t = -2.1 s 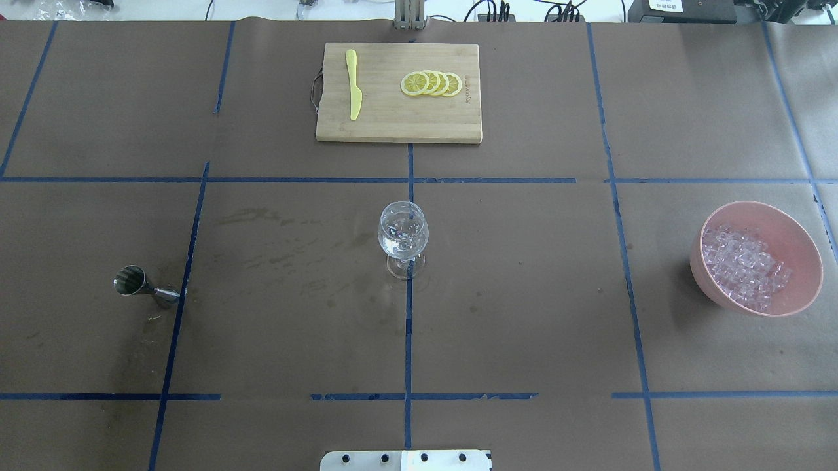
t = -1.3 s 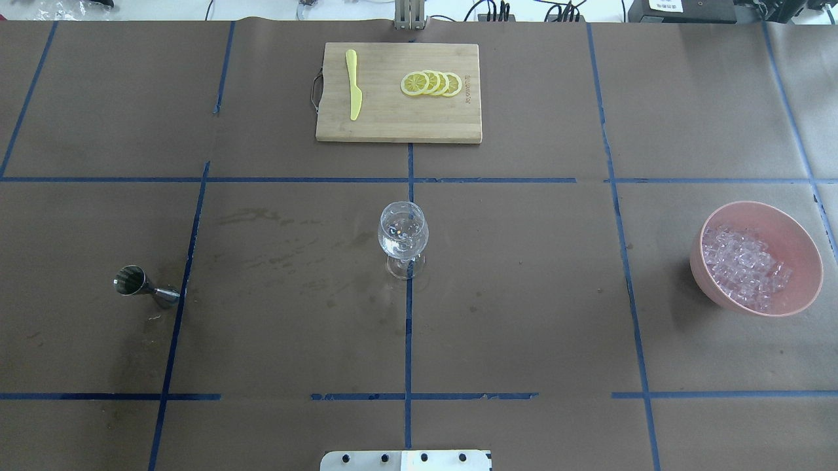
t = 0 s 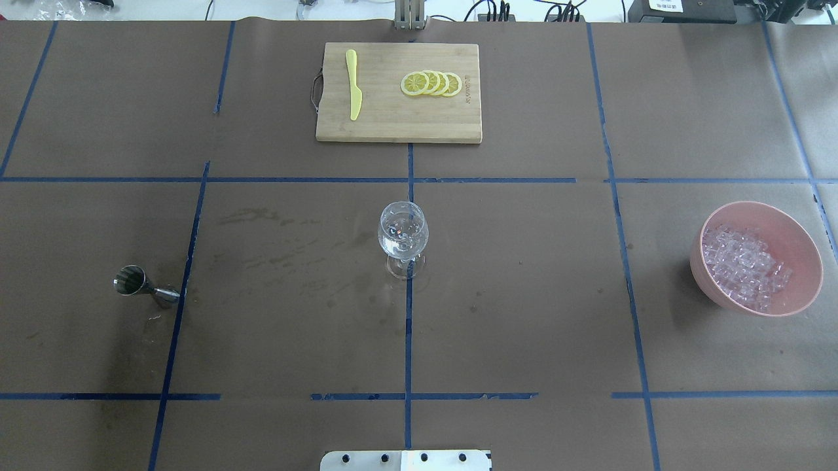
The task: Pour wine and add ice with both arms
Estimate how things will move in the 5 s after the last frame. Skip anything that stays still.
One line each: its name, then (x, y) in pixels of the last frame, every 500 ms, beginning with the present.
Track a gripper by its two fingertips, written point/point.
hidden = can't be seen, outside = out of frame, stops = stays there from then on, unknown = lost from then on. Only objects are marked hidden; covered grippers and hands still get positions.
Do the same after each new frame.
robot's left gripper: outside outside outside outside/(38, 177) (54, 193)/(101, 211) (78, 230)/(129, 246) (92, 261)/(144, 278) (117, 277)/(166, 291) (130, 283)/(175, 296) (138, 284)/(170, 293) (137, 286)/(170, 296)

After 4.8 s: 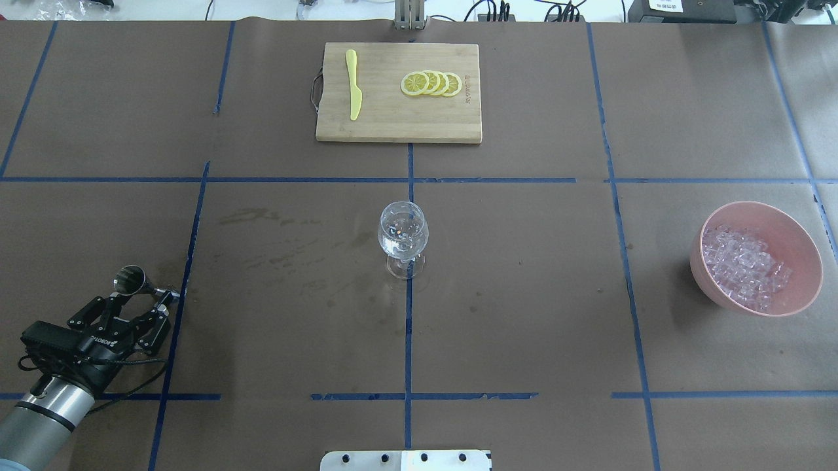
steel jigger: (144, 284) (144, 284) (144, 284) (144, 284) (144, 284) (142, 283) (142, 278) (144, 268) (175, 225) (220, 197) (293, 173)
robot's left gripper: (137, 285)/(170, 295) (137, 287)/(170, 297) (136, 285)/(168, 294) (136, 280)/(168, 289) (140, 279)/(168, 287) (149, 280)/(160, 283) (149, 278)/(160, 281) (152, 267)/(163, 270) (185, 225)/(196, 229) (230, 196)/(240, 201) (300, 174)/(311, 180)

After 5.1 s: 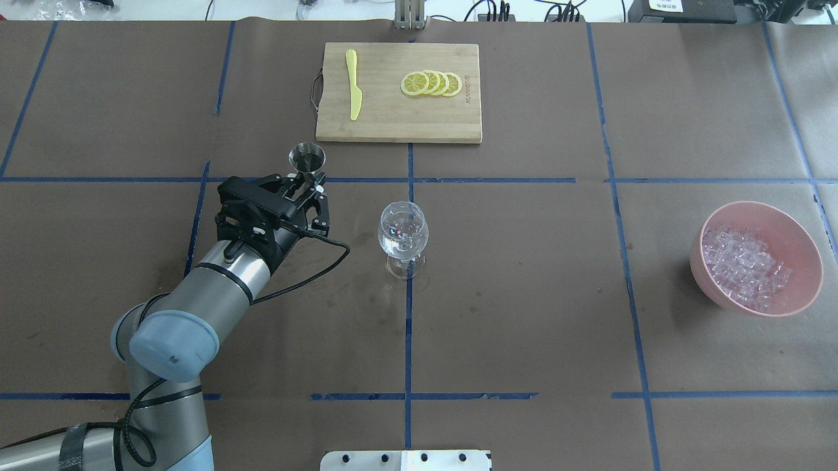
steel jigger: (309, 167) (334, 166) (357, 179) (360, 185) (356, 188) (355, 185) (355, 181) (354, 178) (353, 175) (328, 181) (272, 195)
robot's left gripper: (311, 171)/(322, 177) (331, 161)/(343, 168) (350, 174)/(361, 183) (352, 176)/(360, 186) (352, 175)/(358, 185) (353, 172)/(357, 181) (355, 166)/(357, 176) (352, 162)/(352, 171) (355, 161)/(354, 170) (352, 151)/(353, 160) (324, 145)/(329, 155)

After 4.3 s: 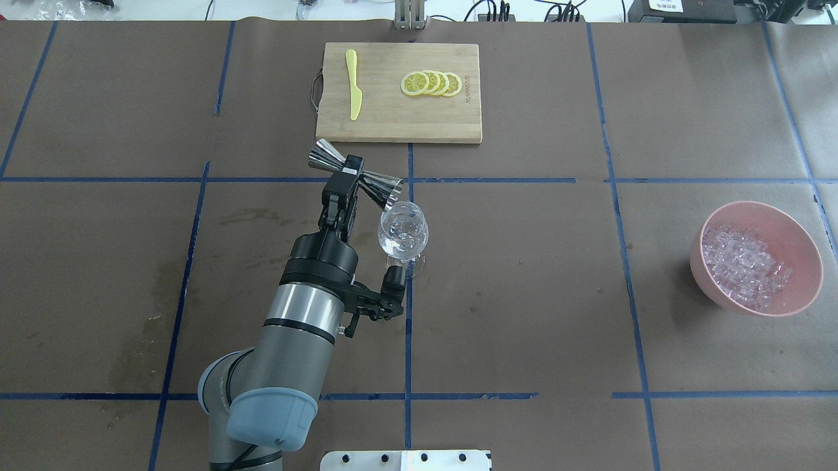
steel jigger: (355, 174) (299, 188) (243, 203) (187, 217) (117, 250) (123, 263) (141, 267) (122, 250) (127, 246) (133, 247) (137, 253)
robot's left gripper: (356, 159)/(355, 168) (345, 143)/(348, 153) (283, 157)/(290, 166) (190, 193)/(200, 201) (132, 235)/(143, 246) (138, 257)/(147, 266) (154, 266)/(163, 271) (133, 249)/(143, 251) (133, 240)/(144, 243) (141, 246)/(153, 249) (145, 252)/(156, 254)

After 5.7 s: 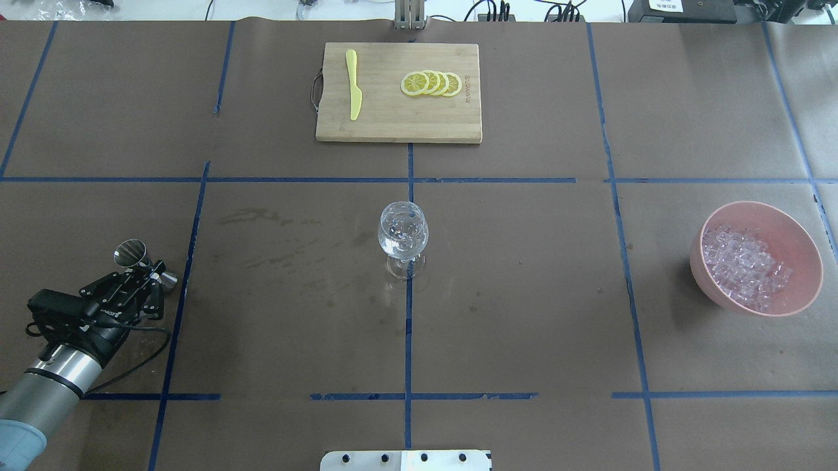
robot's left gripper: (151, 262)/(162, 264) (155, 265)/(166, 268) (159, 268)/(170, 271) (158, 269)/(170, 272) (148, 268)/(178, 276) (135, 262)/(182, 273) (124, 247)/(174, 258) (114, 218)/(163, 234) (83, 157)/(131, 182) (0, 110)/(51, 137) outside

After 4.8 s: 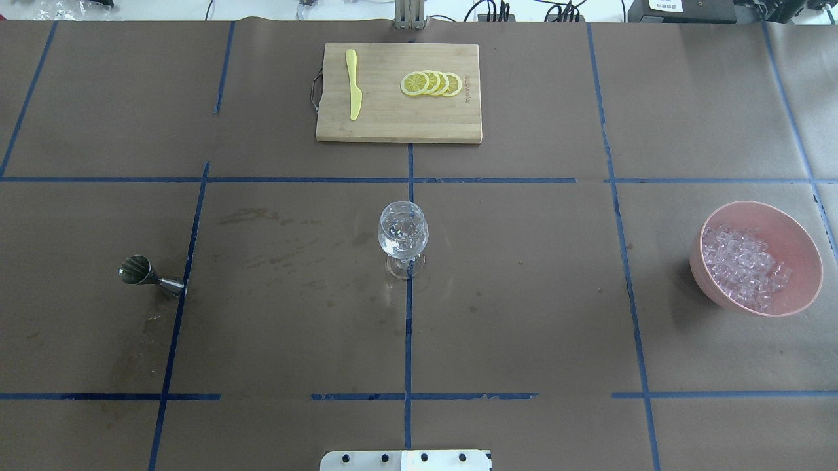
robot's right gripper: outside outside outside outside outside (770, 224)/(816, 218) (742, 248)/(782, 242) (732, 260)/(762, 254) (733, 262)/(757, 258) (729, 253)/(744, 250) (700, 223)/(716, 219)

